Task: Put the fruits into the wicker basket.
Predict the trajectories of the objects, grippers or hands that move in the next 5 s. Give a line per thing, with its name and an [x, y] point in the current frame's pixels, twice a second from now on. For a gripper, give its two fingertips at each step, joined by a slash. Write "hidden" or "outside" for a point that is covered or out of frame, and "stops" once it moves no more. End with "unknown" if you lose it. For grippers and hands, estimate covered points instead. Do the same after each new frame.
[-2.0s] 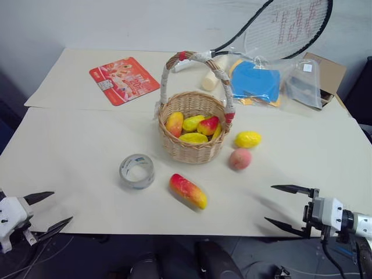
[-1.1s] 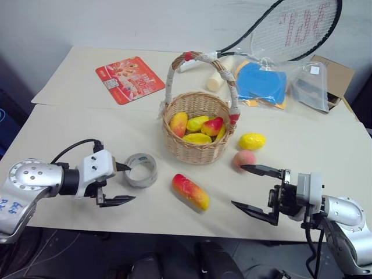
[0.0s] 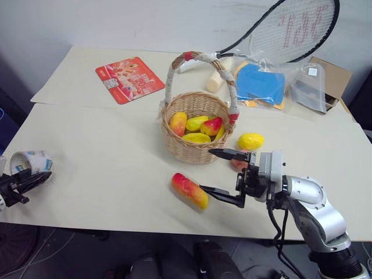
clear tape roll: [31, 166] [55, 160] [46, 159] [46, 158] [45, 157] [42, 158] [42, 160] [45, 161] stops
long red-yellow mango: [190, 191] [190, 191] [187, 190] [189, 188] [184, 184] [189, 108] [185, 123] [184, 127] stops
pink peach: [242, 160] [243, 160] [239, 159] [241, 159] [240, 158] [239, 157] [237, 158] [237, 158] [238, 158] [239, 154] [213, 119]
wicker basket: [198, 120] [198, 120] [192, 119] [195, 118] [193, 117] [192, 115] [190, 119] stops
left gripper: [49, 171]/[52, 173] [83, 148]/[90, 174] [127, 163]/[131, 196] [128, 177]/[130, 211] [127, 170]/[134, 202] [125, 154]/[138, 182] [132, 157]/[143, 186] [139, 160]/[148, 190] [143, 163]/[151, 193] [142, 161]/[152, 192] [134, 145]/[148, 173]
right gripper: [208, 151]/[199, 185] [241, 163]/[232, 196] [256, 182]/[248, 211] [195, 178]/[189, 202] [191, 176]/[186, 194] [196, 105]/[185, 120] [219, 125]/[205, 144] [250, 148]/[236, 168] [260, 149]/[245, 168] [247, 144]/[234, 161] [216, 105]/[200, 124]

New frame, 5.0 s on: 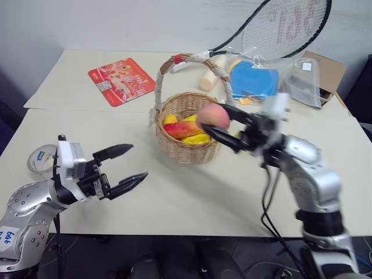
clear tape roll: [46, 161] [44, 161] [44, 162] [42, 166] [41, 167] [44, 165] [38, 166] [37, 165] [36, 166] [38, 164] [45, 161]
long red-yellow mango: [184, 129] [185, 128] [183, 128] [178, 130] [177, 130] [179, 129] [177, 129] [178, 128] [177, 128] [178, 127] [230, 113]
pink peach: [213, 119] [207, 128] [209, 128] [205, 129] [205, 129] [208, 128] [205, 128] [205, 128] [205, 128] [208, 128] [260, 124]
yellow lemon: [245, 139] [247, 139] [245, 138] [240, 138] [238, 138] [244, 142] [197, 132] [183, 125] [183, 134] [185, 134] [233, 123]
wicker basket: [192, 120] [194, 118] [191, 119] [186, 120] [185, 119] [188, 119] [185, 119] [186, 117] [185, 117] [188, 117] [244, 103]
left gripper: [134, 145]/[148, 173] [133, 141]/[149, 168] [138, 148]/[150, 178] [146, 153]/[156, 185] [149, 153]/[161, 184] [147, 156]/[159, 185] [131, 139]/[149, 165] [131, 140]/[149, 165] [128, 141]/[148, 166] [131, 137]/[150, 163] [147, 137]/[162, 163]
right gripper: [216, 105]/[200, 124] [231, 116]/[211, 135] [286, 153]/[267, 171] [285, 148]/[270, 168] [242, 130]/[236, 153] [242, 133]/[237, 151] [196, 121]/[187, 144] [199, 106]/[187, 129] [232, 102]/[222, 126] [210, 105]/[208, 112] [274, 99]/[270, 104]

